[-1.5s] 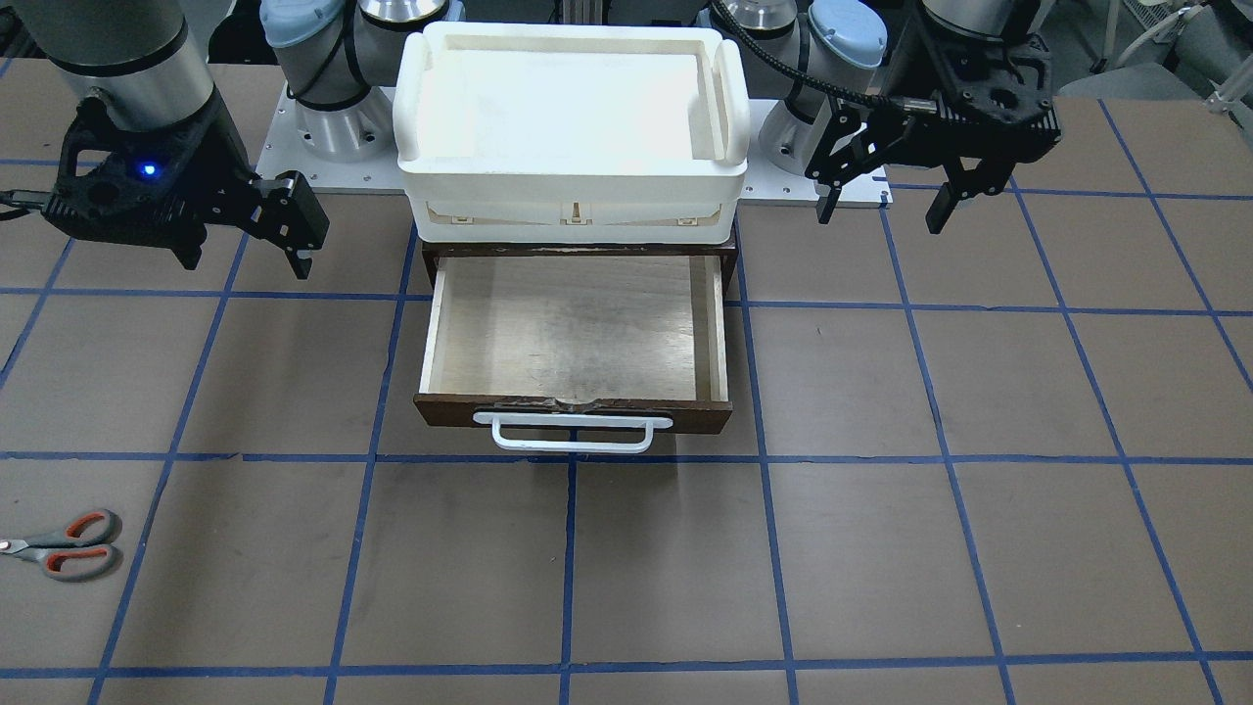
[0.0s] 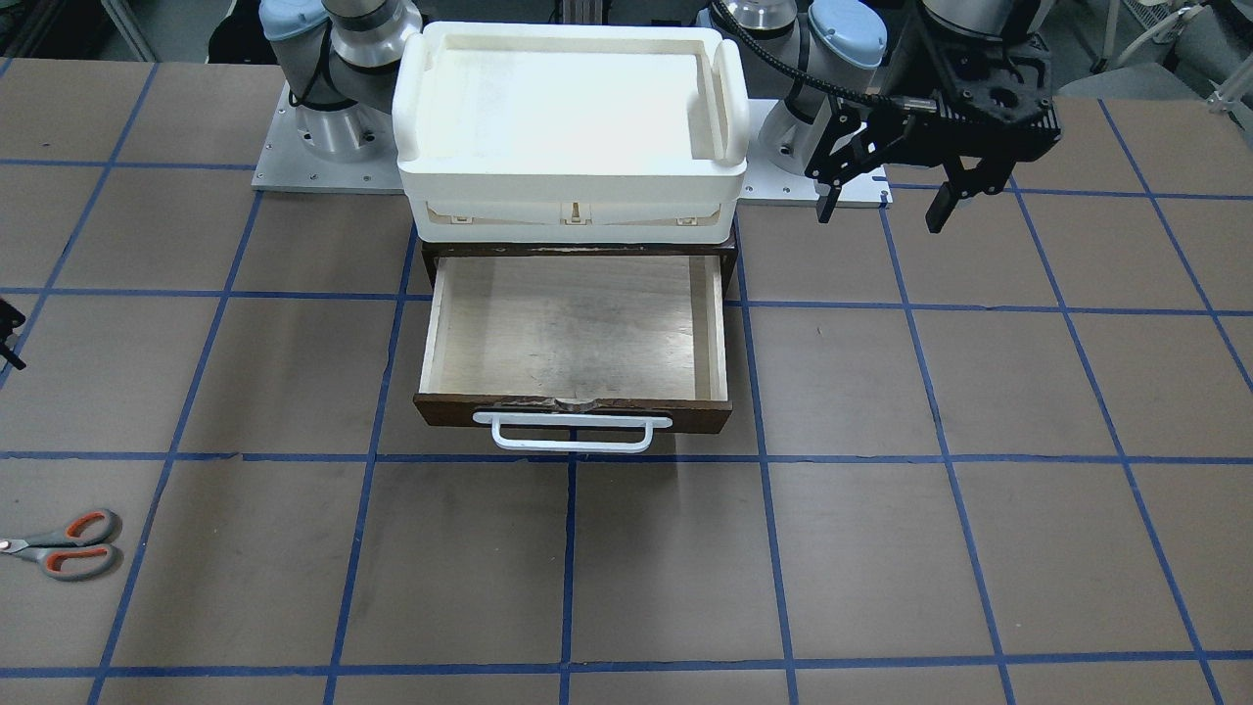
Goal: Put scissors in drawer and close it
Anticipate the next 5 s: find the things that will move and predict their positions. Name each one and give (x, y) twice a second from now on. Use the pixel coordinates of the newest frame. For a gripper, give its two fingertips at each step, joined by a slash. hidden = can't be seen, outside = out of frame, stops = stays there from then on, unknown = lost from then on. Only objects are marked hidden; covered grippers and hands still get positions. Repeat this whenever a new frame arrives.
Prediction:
robot's right gripper: (118, 347)/(38, 400) (84, 386)/(21, 447) (107, 413)/(61, 476) (123, 428)/(90, 491) (121, 446)/(93, 507) (120, 462)/(90, 524) (136, 462)/(108, 526) (144, 460)/(119, 521) (145, 462)/(122, 518) (147, 460)/(125, 517) (150, 462)/(131, 510)

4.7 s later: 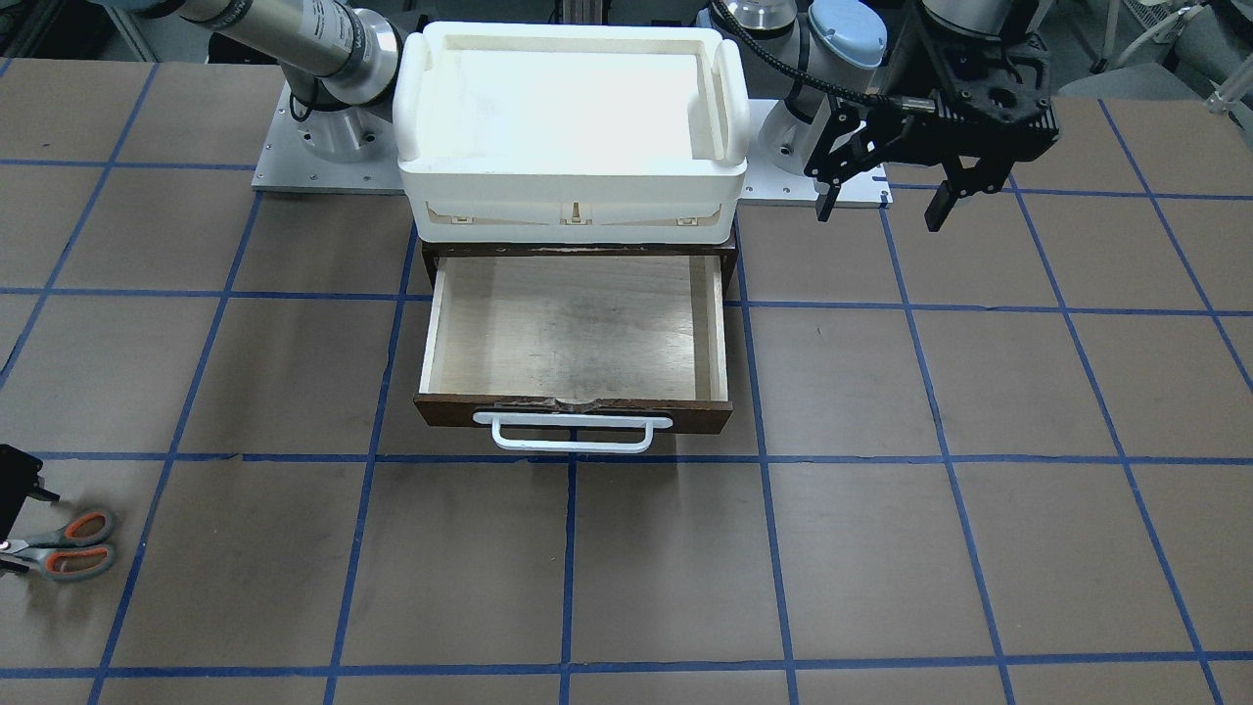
scissors with orange and grey handles: (27, 544) (34, 532) (52, 490) (71, 443) (159, 397) (353, 350) (464, 334) (540, 326) (550, 333) (557, 341) (559, 351)
robot's right gripper: (150, 459)/(128, 515) (145, 473)/(136, 498) (123, 471)/(115, 494) (116, 439)/(106, 464) (217, 367)/(206, 394) (379, 334)/(371, 360) (490, 312)/(485, 337) (563, 308)/(561, 332) (576, 317)/(575, 340) (584, 314)/(583, 337) (592, 296)/(589, 342)

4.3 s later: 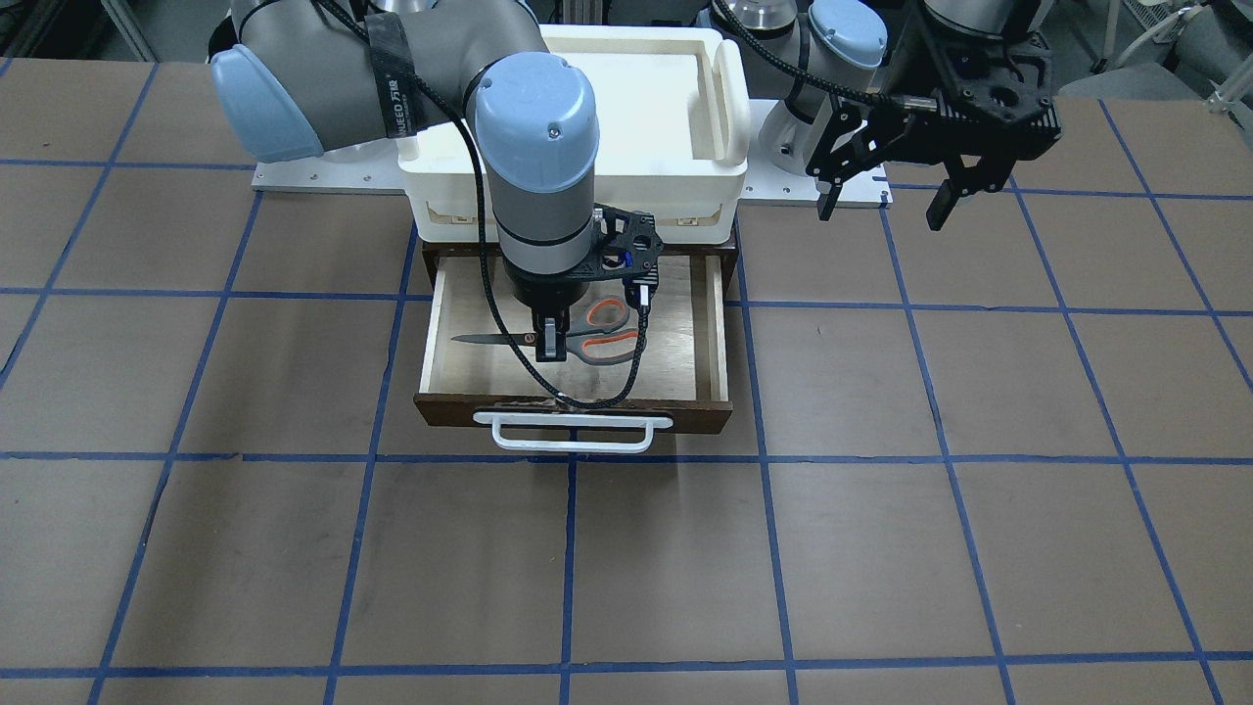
scissors with orange and grey handles: (556, 337) (558, 347) (560, 357) stops
robot's left gripper: (932, 219)/(830, 213) (932, 219)/(830, 213) (932, 219)/(830, 213) (932, 219)/(830, 213) (931, 219)/(830, 212) (931, 219)/(830, 212) (931, 219)/(830, 212) (931, 219)/(830, 212) (931, 219)/(830, 213) (929, 257)/(828, 253) (871, 370)/(769, 369)
robot's right gripper: (581, 315)/(581, 339) (588, 308)/(587, 336) (575, 284)/(556, 353) (476, 309)/(405, 360) (359, 328)/(270, 339) (307, 311)/(219, 307) (336, 289)/(247, 286) (346, 286)/(257, 283) stops

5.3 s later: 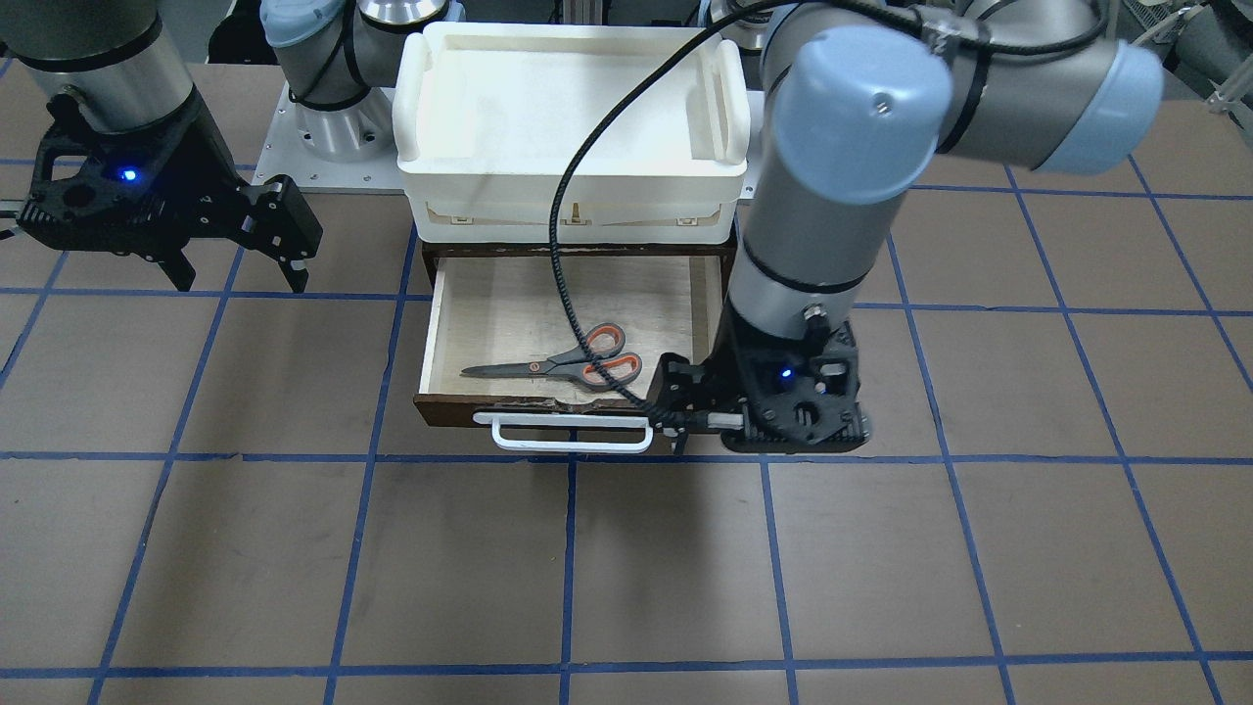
scissors with orange and grey handles: (562, 364) (562, 364) (562, 364) (562, 358) (565, 331) (567, 314) (569, 303) hidden hidden hidden hidden
wooden drawer with white handle: (574, 345) (574, 345) (574, 345) (574, 340) (576, 322) (578, 310) (578, 304) (578, 295) stops
robot's left gripper: (795, 426)/(699, 427) (695, 466)/(610, 468) (662, 471)/(583, 471) (654, 447)/(578, 446) (656, 401)/(580, 400) (665, 353)/(590, 350) (673, 335)/(599, 331) (670, 296)/(596, 291) (667, 261)/(596, 257) (658, 252)/(585, 252) (666, 301)/(586, 299)

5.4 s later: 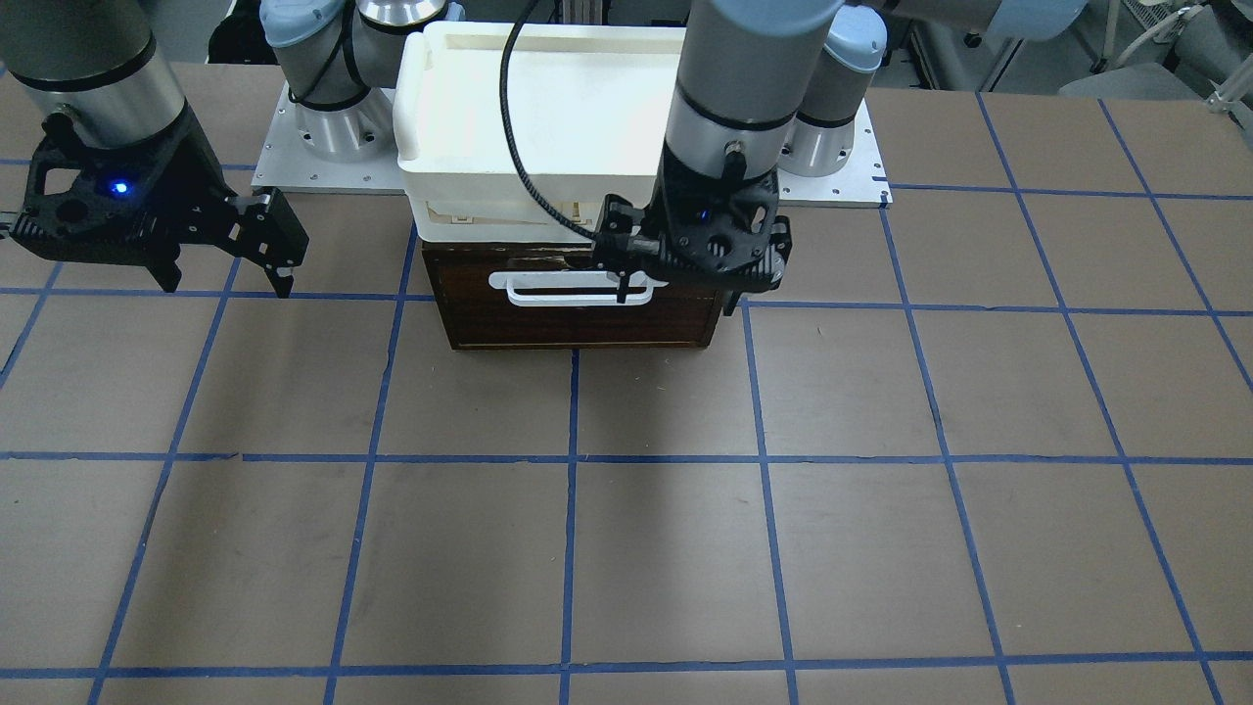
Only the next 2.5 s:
robot's left gripper: (733, 300)/(641, 291) (848, 254)/(749, 248) (882, 217)/(785, 215) (900, 233)/(801, 227) stops

